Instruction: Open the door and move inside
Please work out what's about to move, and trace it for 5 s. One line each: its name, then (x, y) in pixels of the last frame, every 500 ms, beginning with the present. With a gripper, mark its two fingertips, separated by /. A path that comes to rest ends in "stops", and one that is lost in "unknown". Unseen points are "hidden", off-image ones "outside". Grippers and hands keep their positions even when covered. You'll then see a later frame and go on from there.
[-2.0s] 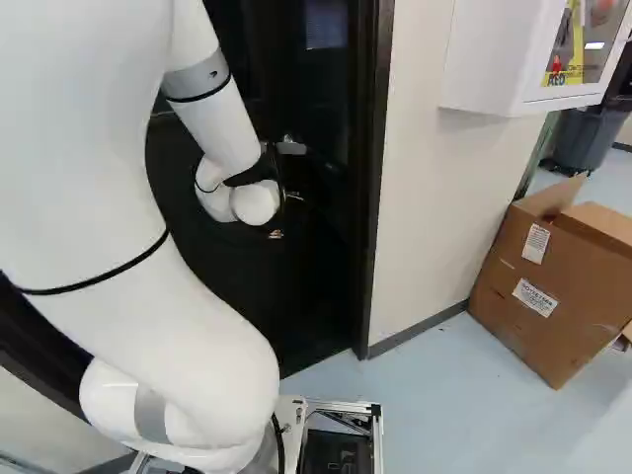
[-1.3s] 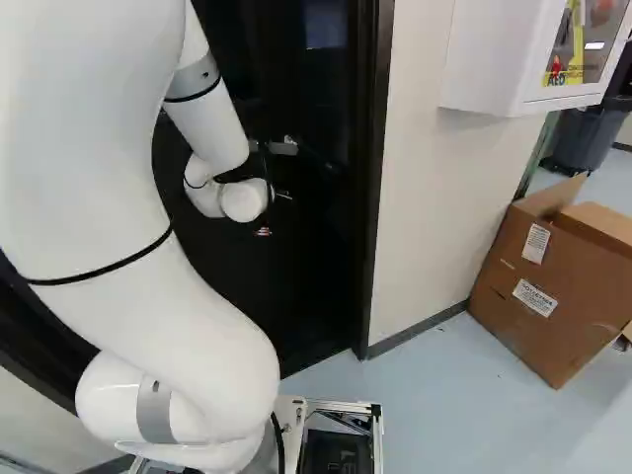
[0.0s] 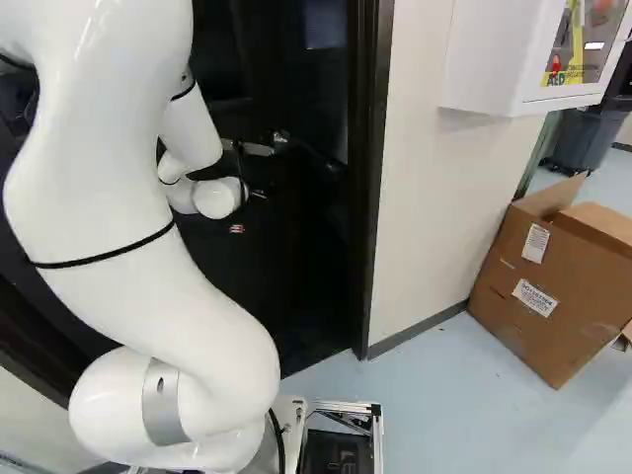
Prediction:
dark door with lever handle: (166, 195) (161, 193) (156, 192) (148, 190) (141, 188) (132, 187) (122, 186) (111, 186) (99, 186) (88, 186) (81, 186)
black robot gripper: (240, 164)/(250, 164) (228, 163)/(238, 163) (216, 162)/(226, 162) (204, 161)/(214, 161) (194, 161)/(204, 161) (183, 161)/(193, 161) (171, 162)/(181, 162) (157, 163)/(167, 162) (144, 165)/(154, 164) (133, 167)/(142, 166) (127, 168)/(137, 167)

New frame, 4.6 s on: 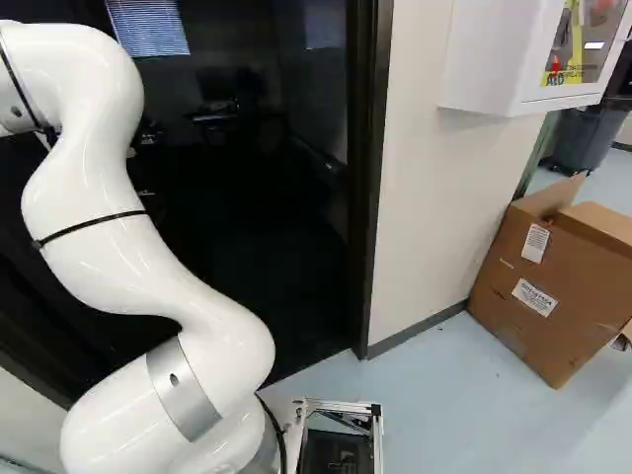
dark door with lever handle: (86, 186) (79, 186) (73, 186) (66, 187) (62, 187) (57, 188) (54, 188) (52, 188) (50, 189) stops
black robot gripper: (130, 167)/(140, 166) (126, 168)/(136, 167) (121, 169)/(131, 168) (117, 170)/(126, 169) (117, 170)/(126, 169) (116, 170)/(125, 169) (113, 171)/(122, 170) (116, 170)/(126, 169) (120, 170)/(129, 169) (128, 169)/(138, 168) (141, 169)/(151, 168)

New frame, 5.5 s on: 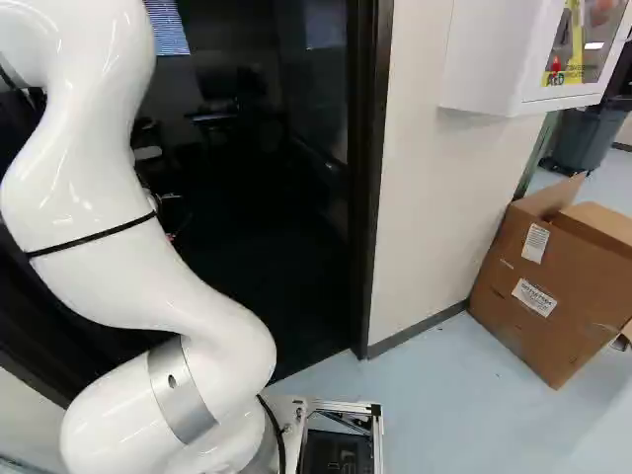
black robot gripper: (155, 169)/(165, 168) (168, 171)/(178, 170) (181, 173)/(191, 172) (194, 175)/(203, 174) (206, 176)/(216, 175) (219, 177)/(229, 176) (233, 178)/(243, 177) (246, 178)/(256, 178) (259, 178)/(269, 178) (270, 177)/(280, 177) (273, 176)/(282, 176)

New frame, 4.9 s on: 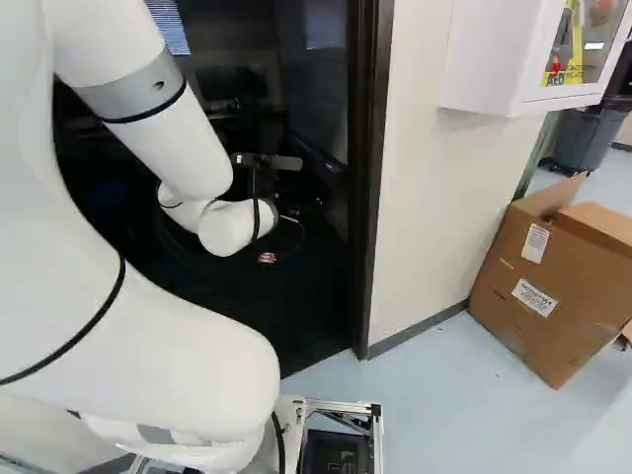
dark door with lever handle: (38, 192) (42, 190) (50, 187) (72, 182) (106, 176) (142, 170) (165, 167) (176, 166) (172, 167) (163, 169) (156, 170)

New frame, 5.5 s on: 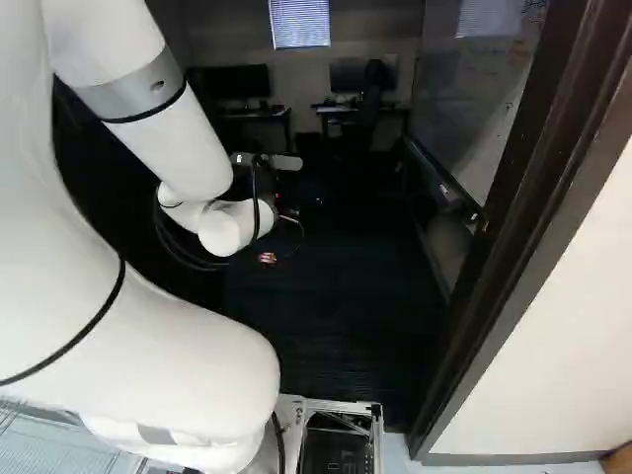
dark door with lever handle: (148, 172) (133, 178) (118, 184) (101, 196) (81, 209) (57, 228) (38, 253) (27, 288) (24, 323) (25, 356) (28, 385)

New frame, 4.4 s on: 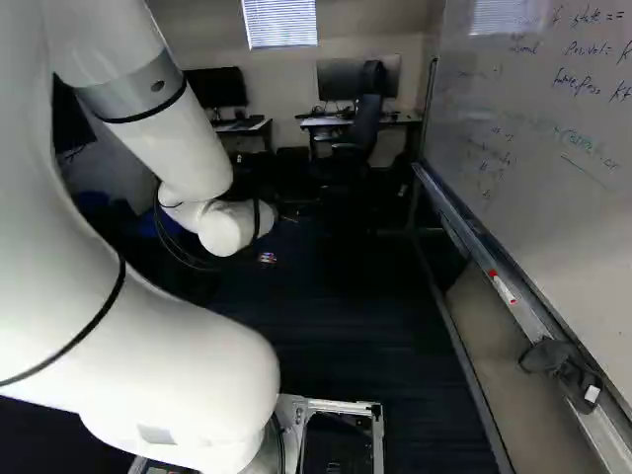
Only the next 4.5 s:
dark door with lever handle: (25, 351) (28, 380) (32, 403) (35, 421) (36, 430) stops
black robot gripper: (273, 176)/(282, 176) (273, 176)/(282, 176) (273, 176)/(282, 176) (273, 176)/(282, 176) (273, 176)/(282, 176) (273, 176)/(282, 176) (273, 176)/(282, 176) (273, 178)/(282, 178) (274, 184)/(283, 184) (274, 193)/(285, 193)

